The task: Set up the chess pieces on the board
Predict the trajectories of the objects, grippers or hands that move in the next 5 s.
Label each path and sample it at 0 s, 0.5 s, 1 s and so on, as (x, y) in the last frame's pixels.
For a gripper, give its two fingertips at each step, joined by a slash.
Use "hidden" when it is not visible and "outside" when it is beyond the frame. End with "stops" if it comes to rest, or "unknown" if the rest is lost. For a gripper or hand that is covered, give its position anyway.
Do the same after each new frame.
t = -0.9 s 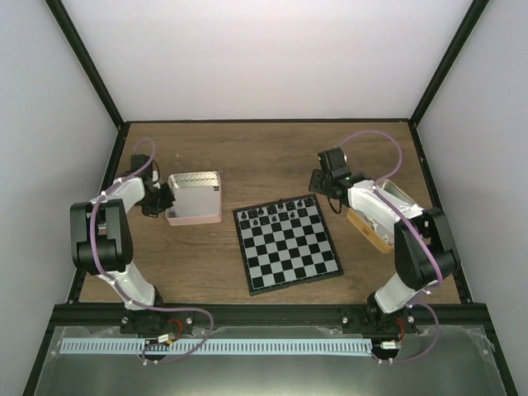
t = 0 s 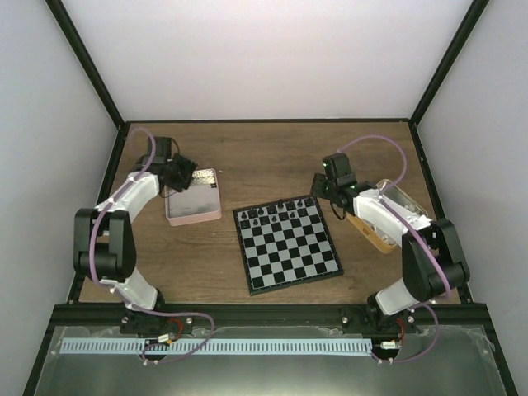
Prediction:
robot's left gripper: (192, 176)/(197, 165) (204, 180)/(204, 172) (209, 183)/(210, 175) (210, 186)/(210, 180) (212, 186)/(212, 180) (211, 183)/(211, 182) (206, 170)/(207, 169) (263, 200)/(264, 200) (304, 228)/(305, 229) (306, 238)/(309, 240) (289, 231)/(302, 241)
robot's right gripper: (314, 183)/(330, 186) (316, 174)/(332, 178) (320, 175)/(336, 179) (322, 175)/(338, 178) (322, 175)/(339, 178) (323, 174)/(340, 176) (321, 171)/(338, 175) (330, 187)/(345, 193) (331, 203)/(346, 209) (332, 209)/(348, 214) (323, 217)/(338, 222)

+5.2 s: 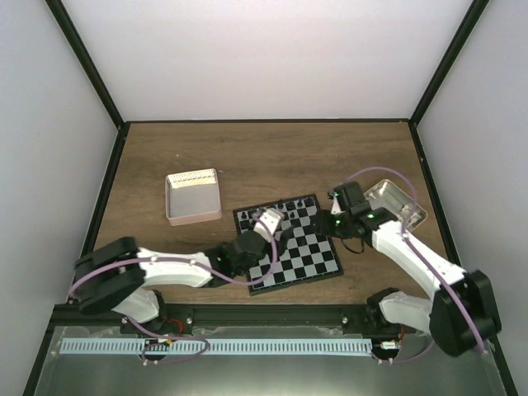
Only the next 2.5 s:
robot's left gripper: (277, 218)/(293, 227) (228, 210)/(248, 212) (220, 210)/(240, 210) (208, 213)/(230, 210) (206, 214)/(228, 210) (202, 212)/(227, 208)
robot's right gripper: (311, 224)/(326, 227) (300, 243)/(312, 243) (303, 239)/(305, 239) (311, 211)/(313, 211) (311, 209)/(313, 209) (305, 200)/(322, 201)

